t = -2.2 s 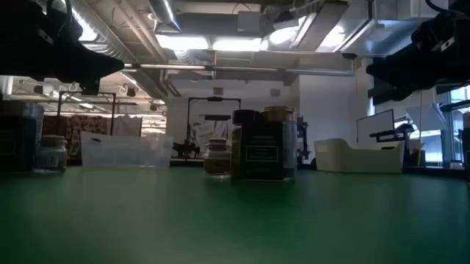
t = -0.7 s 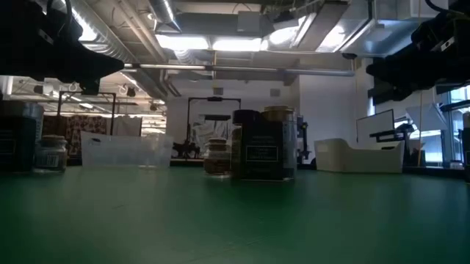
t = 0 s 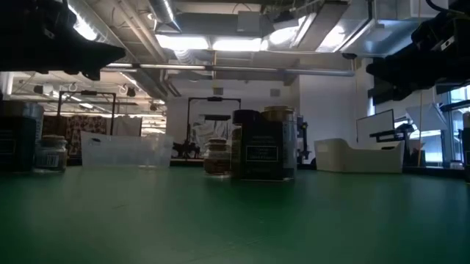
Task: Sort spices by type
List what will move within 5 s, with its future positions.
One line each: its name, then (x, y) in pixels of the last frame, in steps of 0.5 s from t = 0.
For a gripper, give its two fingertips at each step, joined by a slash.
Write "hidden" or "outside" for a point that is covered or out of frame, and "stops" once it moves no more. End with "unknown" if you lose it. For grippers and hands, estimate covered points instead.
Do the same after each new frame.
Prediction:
small glass jar of reddish spice: (217, 157) (217, 157) (217, 157) (217, 157) (217, 157) (217, 157) (217, 157) (217, 157) (202, 127) (181, 87) (154, 106)
robot's left gripper: (124, 54)/(124, 53) (121, 19)/(121, 19) (164, 42)/(164, 42) (203, 58)/(203, 58) (222, 77)/(223, 72) (221, 127)/(223, 124) (222, 149)/(223, 148) (222, 150)/(222, 150) (214, 119)/(214, 118) (183, 79)/(187, 79) (152, 100)/(159, 102)
robot's right gripper: (367, 71)/(367, 72) (361, 74)/(361, 74) (361, 75)/(361, 76) (362, 77)/(362, 78) (362, 77)/(362, 78) (362, 79)/(362, 79) stops

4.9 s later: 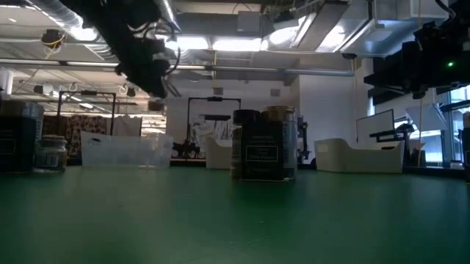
small glass jar of reddish spice: (156, 102) (148, 125) (149, 146) (149, 152) stops
small glass jar with barcode label: (51, 154) (51, 154) (51, 154) (51, 154) (51, 154) (51, 154) (51, 154) (51, 154) (51, 154) (54, 152) (81, 134)
robot's left gripper: (156, 95)/(163, 97) (144, 117)/(154, 118) (148, 141)/(158, 142) (147, 147)/(158, 149) (148, 117)/(160, 119) (164, 100)/(166, 95) (141, 108)/(134, 105) (82, 131)/(72, 131) (55, 146)/(43, 149) (55, 149)/(47, 150) (90, 126)/(85, 126)

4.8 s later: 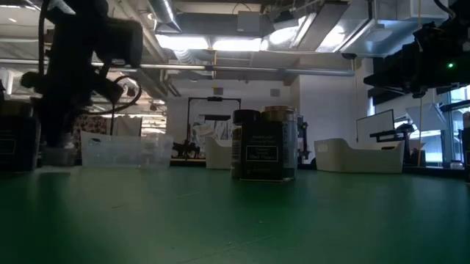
small glass jar with barcode label: (59, 150) (113, 112) (133, 108) (133, 119) (127, 142) (131, 151) stops
robot's left gripper: (62, 144)/(56, 145) (120, 102)/(119, 103) (128, 104)/(133, 106) (127, 113)/(134, 115) (123, 138)/(130, 142) (128, 144)/(134, 149) (124, 142)/(132, 148) (150, 97)/(159, 98) (178, 92)/(184, 89) (192, 86)/(196, 80) (193, 83)/(196, 76)
robot's right gripper: (364, 82)/(364, 82) (364, 82)/(364, 82) (364, 82)/(364, 82) (364, 82)/(364, 82) (364, 82)/(364, 82) (364, 82)/(364, 82) (364, 82)/(364, 82) (362, 76)/(362, 77) (366, 57)/(365, 58) (346, 50)/(345, 50) (301, 47)/(301, 49)

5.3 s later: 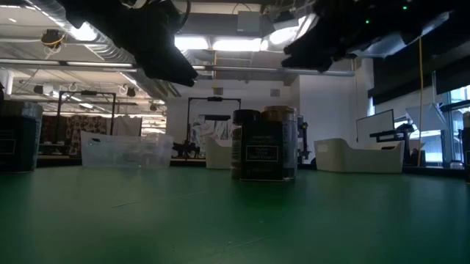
tall gold-lidded spice bottle with bluish label: (279, 143) (279, 143) (279, 142) (280, 138) (280, 134) (303, 114) (330, 89) (336, 113) (335, 136) (333, 147) (333, 148)
robot's right gripper: (284, 54)/(281, 67) (281, 77)/(280, 88) (278, 102)/(275, 111) (275, 121)/(272, 127) (272, 119)/(271, 123) (292, 79)/(297, 80) (319, 79)/(332, 73) (327, 101)/(341, 98) (321, 128)/(336, 126) (321, 140)/(338, 137) (330, 119)/(347, 117)

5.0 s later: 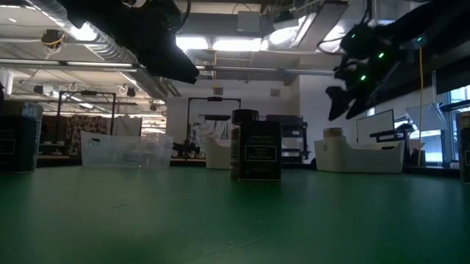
tall gold-lidded spice bottle with pale label: (469, 144) (469, 144) (469, 144) (469, 144) (469, 144) (469, 144) (467, 143) (451, 137) (435, 130) (402, 111) (381, 112)
robot's right gripper: (330, 119)/(347, 117) (358, 91)/(371, 95) (380, 70)/(389, 81) (429, 86)/(437, 91) (461, 106)/(464, 104) outside outside outside (436, 113)/(444, 107) (394, 90)/(404, 86) (377, 91)/(388, 85)

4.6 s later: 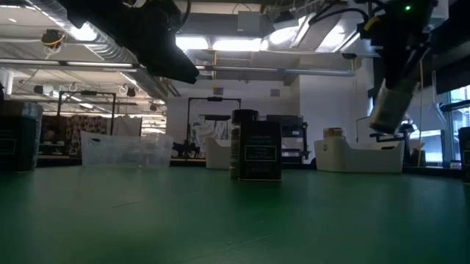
tall gold-lidded spice bottle with pale label: (393, 105) (378, 113) (366, 123) (364, 137) (364, 146) (366, 147) stops
robot's left gripper: (195, 81)/(197, 75) (195, 80)/(197, 75) (195, 81)/(197, 75) (195, 81)/(197, 75) (195, 81)/(197, 75) (195, 81)/(197, 75) (197, 77)/(200, 71) (198, 78)/(200, 72) (209, 82)/(209, 75) (226, 92)/(229, 86) (246, 95)/(249, 86)
robot's right gripper: (388, 86)/(399, 82) (371, 92)/(383, 86) (360, 113)/(371, 107) (360, 131)/(370, 124) (358, 132)/(368, 124) (358, 131)/(369, 124) (356, 136)/(368, 126) (345, 107)/(359, 100) (324, 92)/(334, 91) (307, 108)/(315, 110) (304, 121)/(314, 126)

